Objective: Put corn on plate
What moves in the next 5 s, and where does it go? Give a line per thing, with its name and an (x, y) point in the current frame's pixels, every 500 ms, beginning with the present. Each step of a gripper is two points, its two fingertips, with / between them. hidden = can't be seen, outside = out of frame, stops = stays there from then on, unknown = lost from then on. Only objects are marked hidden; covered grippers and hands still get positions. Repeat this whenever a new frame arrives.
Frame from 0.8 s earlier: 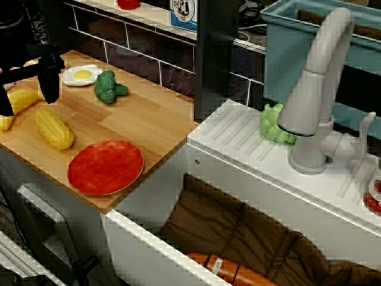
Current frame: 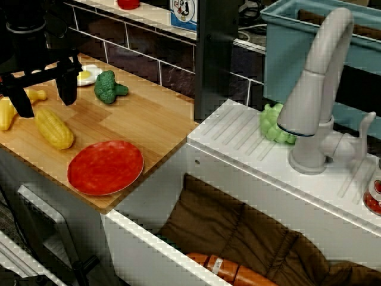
yellow corn cob: (54, 129) (54, 128) (54, 126) (58, 119) (58, 119) (58, 119) (58, 119) (59, 119) (59, 119) (64, 111) (60, 99)
black robot gripper: (27, 117)/(70, 104) (26, 124)/(67, 111) (10, 136)/(50, 123) (9, 142)/(46, 127) (13, 130)/(50, 115) (18, 118)/(54, 103) (31, 119)/(63, 105) (43, 124)/(71, 110) (43, 128)/(70, 114) (46, 122)/(75, 108) (39, 111)/(76, 98)

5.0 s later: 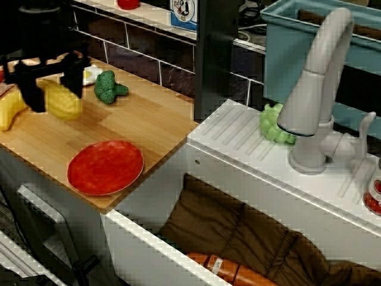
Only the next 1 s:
yellow corn cob: (60, 99) (33, 141) (70, 151)
black robot gripper: (39, 111)/(76, 98) (14, 154)/(52, 140) (48, 161)/(87, 148)

